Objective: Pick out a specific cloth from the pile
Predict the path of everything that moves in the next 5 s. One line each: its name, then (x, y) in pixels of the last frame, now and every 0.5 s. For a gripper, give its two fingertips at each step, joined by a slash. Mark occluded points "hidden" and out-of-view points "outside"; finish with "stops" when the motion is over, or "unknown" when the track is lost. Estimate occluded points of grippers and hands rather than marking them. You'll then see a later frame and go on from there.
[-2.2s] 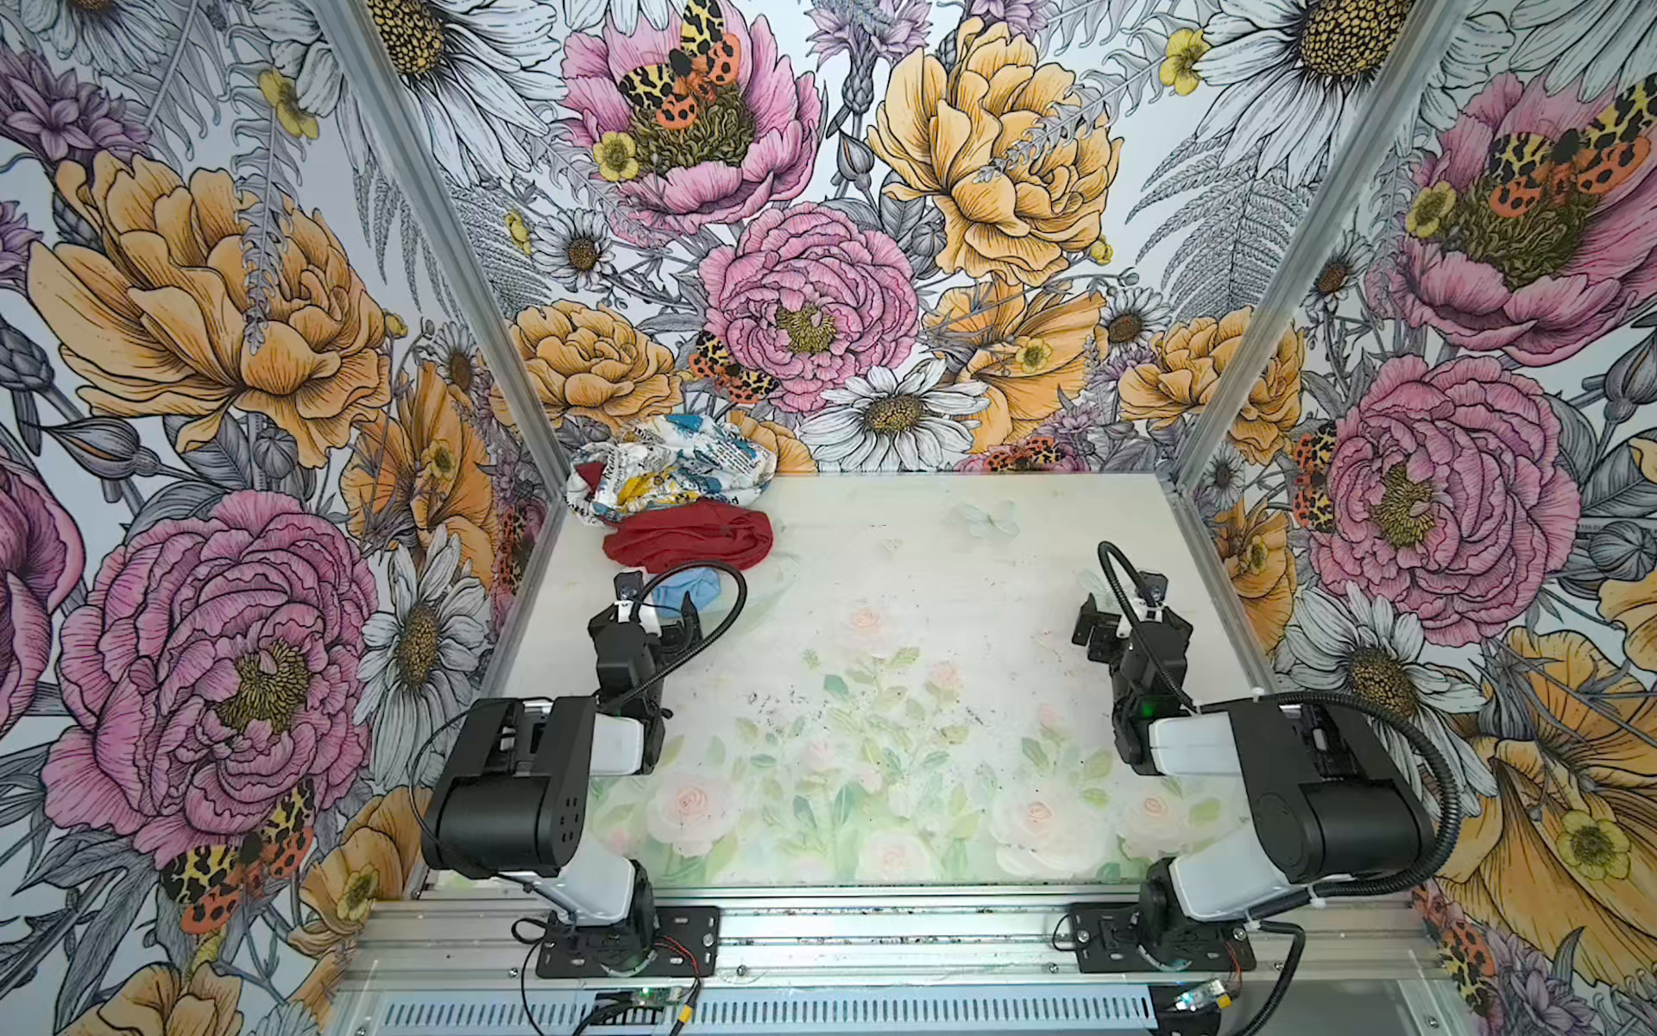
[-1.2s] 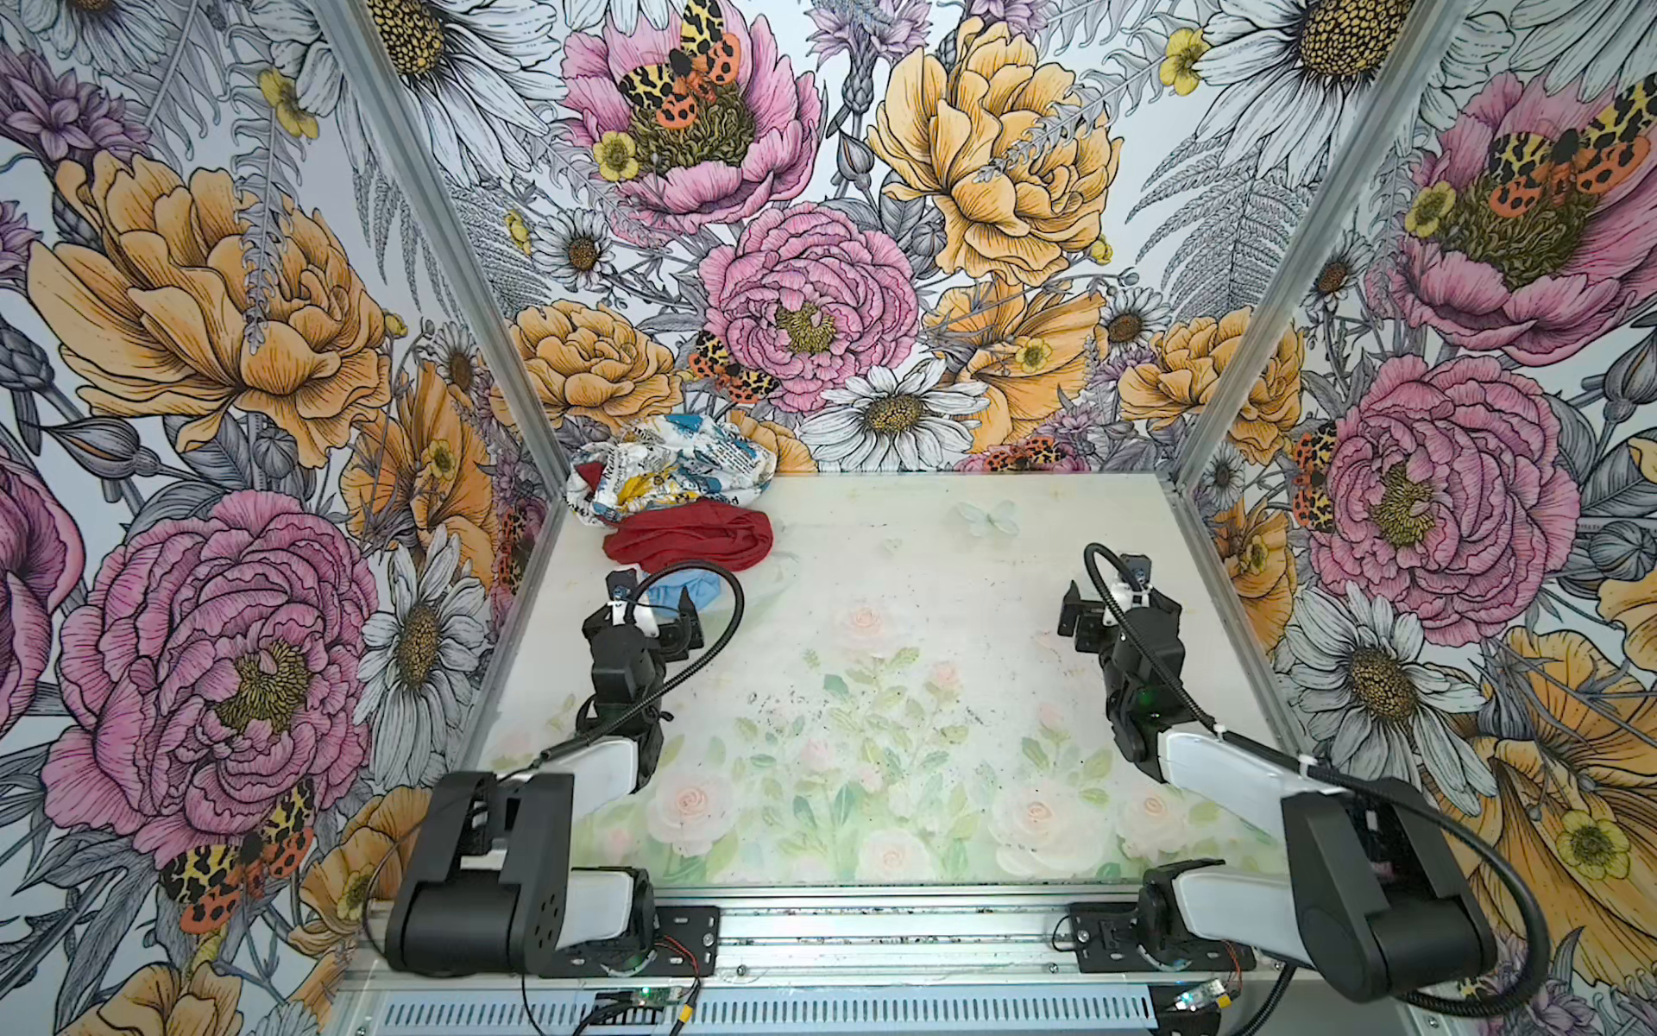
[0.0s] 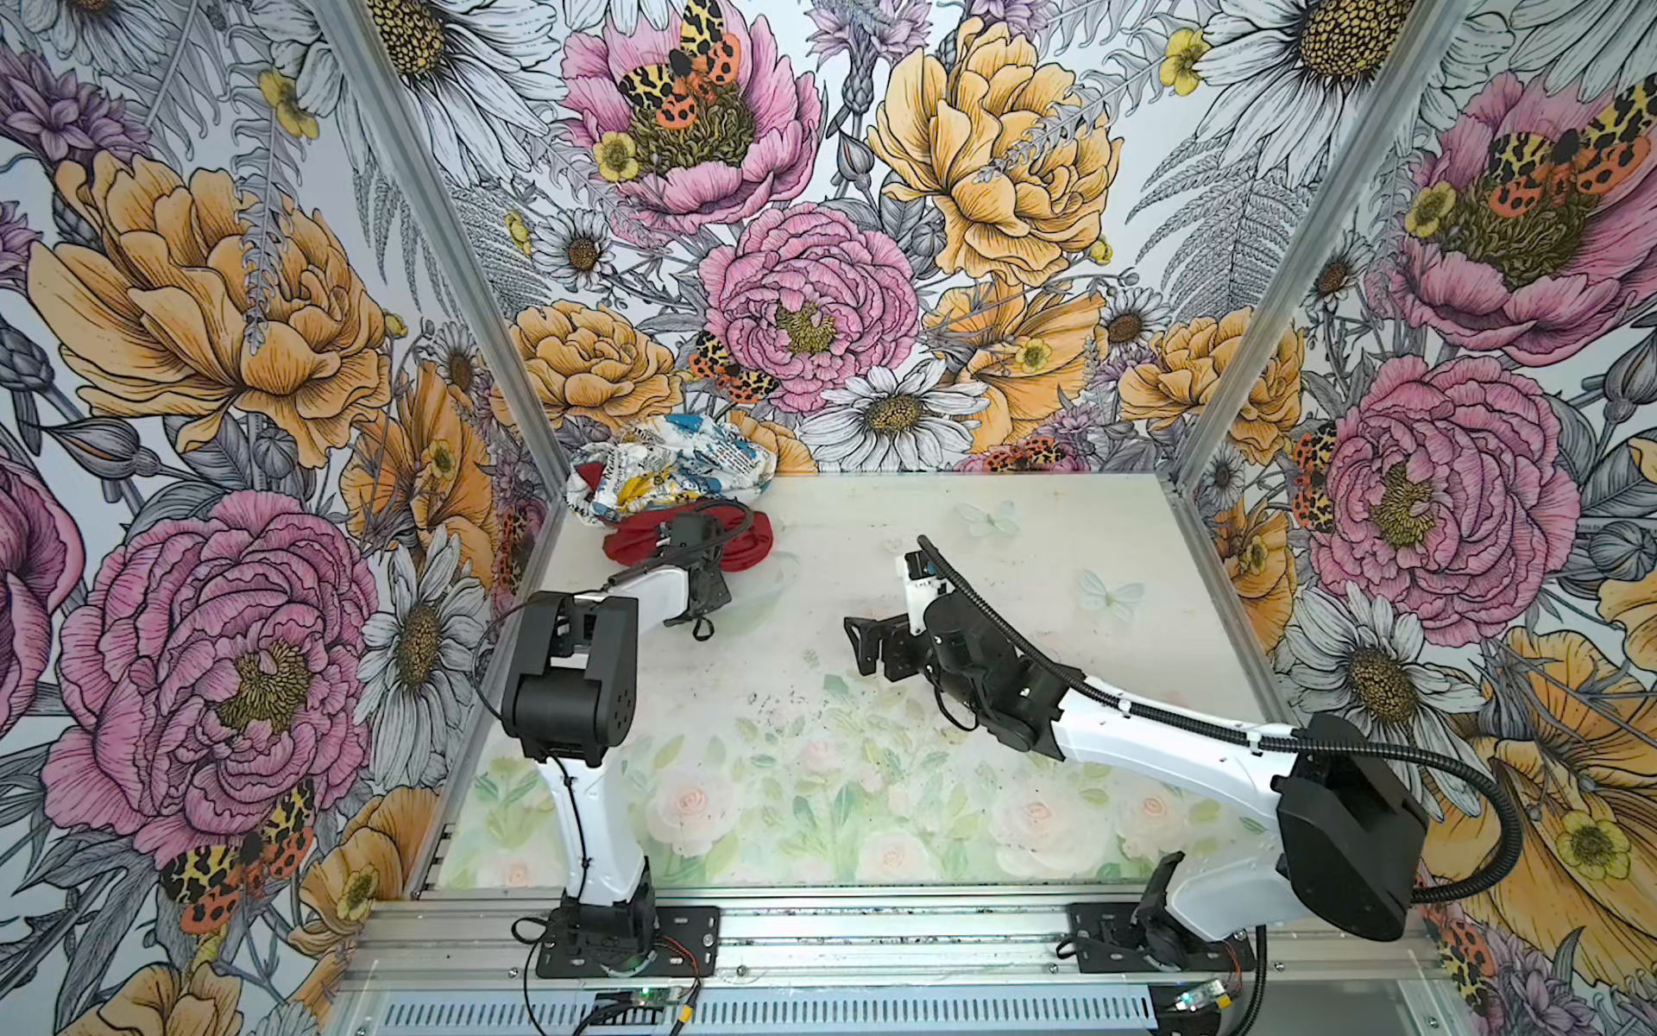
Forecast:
light blue cloth: hidden hidden hidden (772, 528) (947, 560) (1020, 620) (1025, 616) (1025, 616) (1022, 612) (1106, 489) (1154, 398)
robot's left gripper: (687, 603)/(703, 597) (688, 603)/(691, 603) (683, 505)/(685, 504) (751, 316)/(753, 316) (1068, 439)/(1083, 446) (871, 539)/(937, 571) (845, 645)/(903, 683) (840, 639)/(899, 673) (820, 626)/(882, 655) (853, 524)/(916, 564) (866, 501)/(928, 548)
robot's right gripper: (847, 622)/(908, 606) (854, 620)/(916, 605) (858, 618)/(920, 603) (935, 579)/(1004, 579) (1109, 597)/(1188, 622) (1078, 628)/(1146, 652) (1005, 693)/(1049, 698) (992, 680)/(1028, 684) (1014, 671)/(1017, 671) (1202, 346)/(1205, 348) (1193, 257)/(1194, 260)

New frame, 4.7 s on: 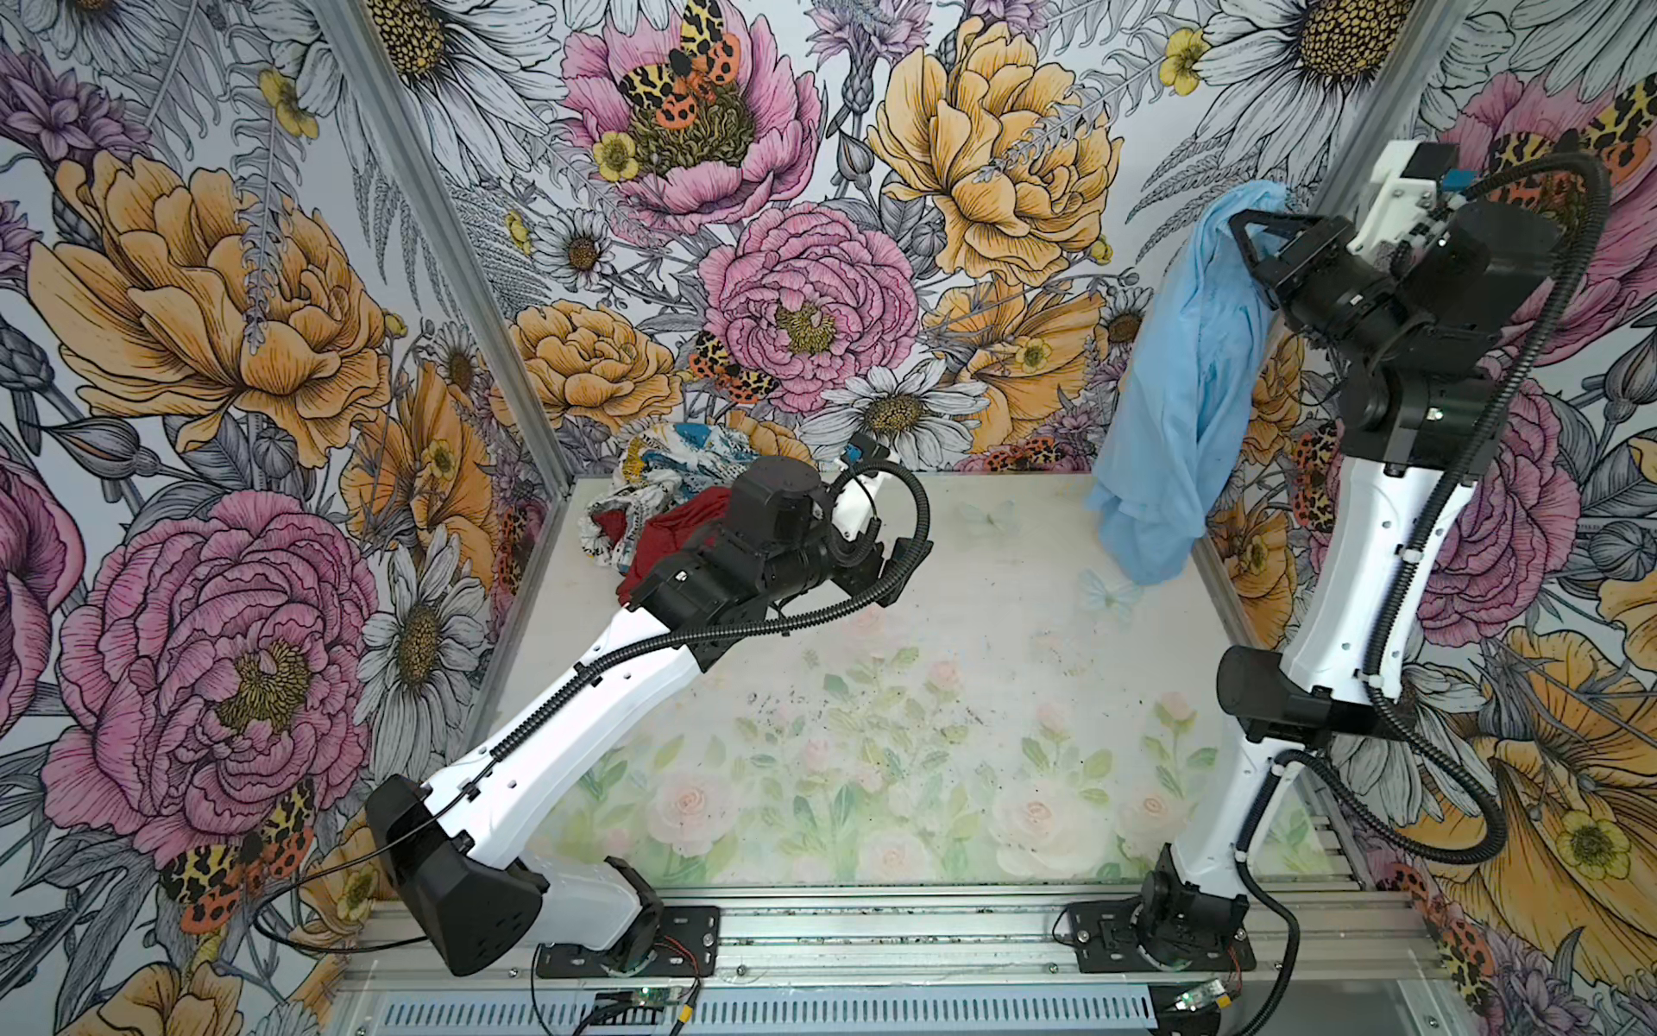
light blue cloth: (1183, 388) (1129, 406) (1154, 401) (1167, 440) (1095, 423) (1034, 427) (1147, 447) (1072, 466) (1076, 497) (1073, 518) (1056, 532)
robot's left gripper: (867, 503)/(929, 548) (862, 505)/(924, 552) (863, 508)/(924, 555) (872, 513)/(933, 560) (865, 529)/(926, 575) (862, 528)/(923, 574) (862, 532)/(922, 578) (859, 546)/(919, 591) (858, 549)/(918, 593) (883, 557)/(941, 604) (884, 556)/(942, 603)
robot's right gripper: (1235, 220)/(1236, 222) (1197, 232)/(1197, 236) (1265, 195)/(1263, 198) (1226, 272)/(1226, 275) (1114, 235)/(1113, 238) (1164, 270)/(1163, 273) (1201, 320)/(1201, 323) (1072, 354)/(1073, 356) (1126, 415)/(1126, 417) (1154, 440)/(1155, 442) (1058, 469)/(1059, 471)

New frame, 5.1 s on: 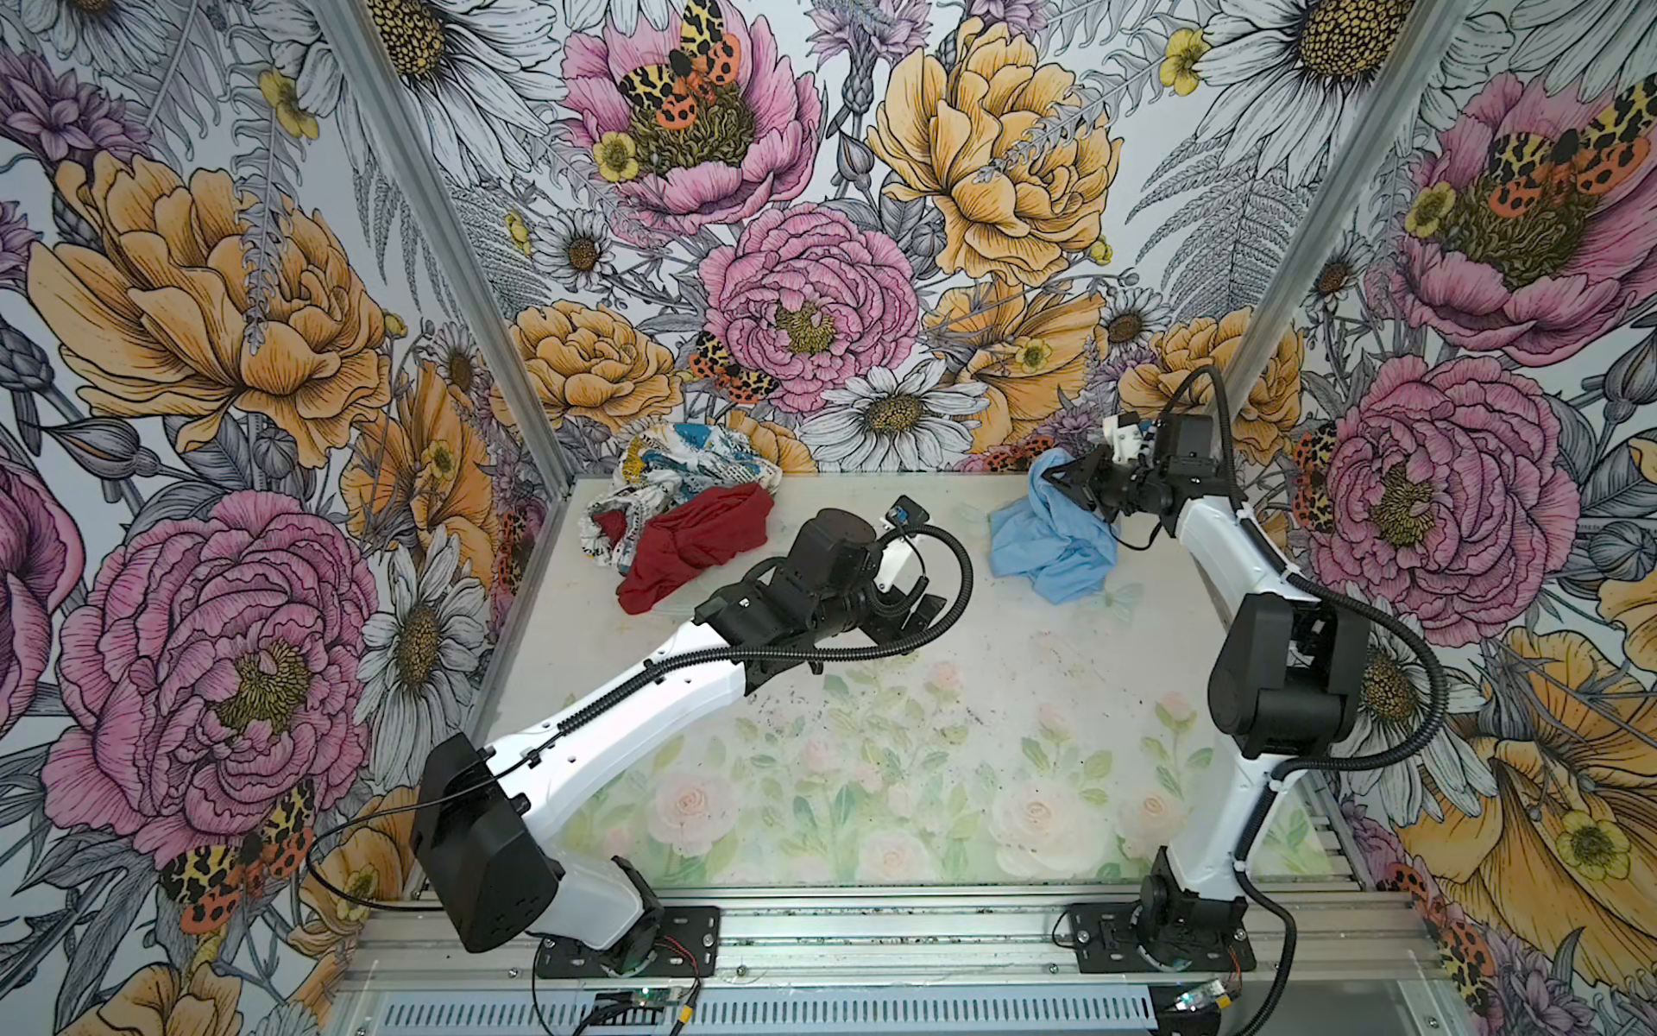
robot's left gripper: (884, 556)/(942, 603) (884, 556)/(942, 603) (892, 561)/(949, 609) (893, 561)/(950, 610) (893, 565)/(950, 614) (885, 575)/(941, 623) (878, 571)/(935, 617) (874, 572)/(931, 618) (865, 571)/(924, 617) (861, 580)/(920, 625) (849, 588)/(907, 633)
robot's right gripper: (1047, 474)/(1049, 476) (1036, 506)/(1037, 508) (1064, 533)/(1066, 535) (1051, 525)/(1085, 557) (1045, 529)/(1109, 525) (1021, 550)/(1077, 531) (1026, 545)/(1073, 532) (1066, 544)/(1112, 539) (1056, 531)/(1115, 528) (1039, 490)/(1092, 492) (1006, 524)/(1051, 529)

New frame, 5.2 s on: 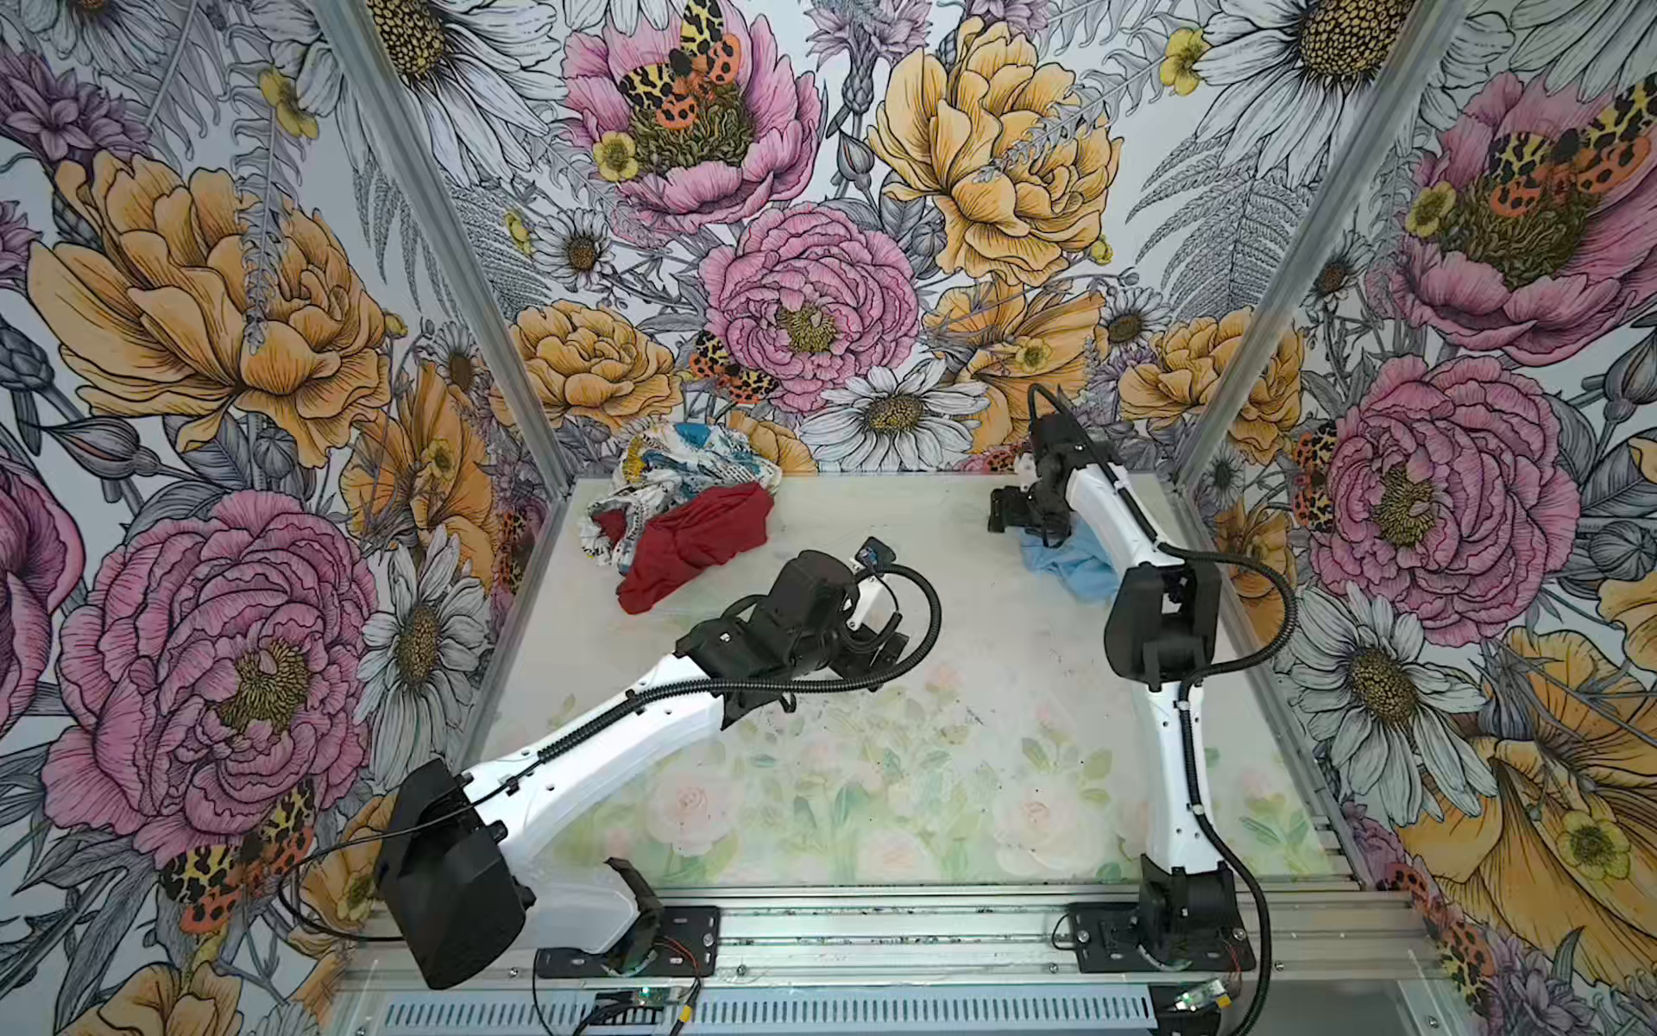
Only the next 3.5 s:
robot's left gripper: (846, 597)/(903, 641) (835, 588)/(895, 630) (636, 613)/(710, 613) (594, 630)/(662, 614) (608, 602)/(674, 589) stops
robot's right gripper: (993, 527)/(1037, 531) (1012, 455)/(1068, 460) (1124, 604)/(1194, 628) (1122, 643)/(1191, 665) (1100, 620)/(1165, 633) (1082, 589)/(1146, 595) (1072, 609)/(1137, 613) (1070, 609)/(1135, 612)

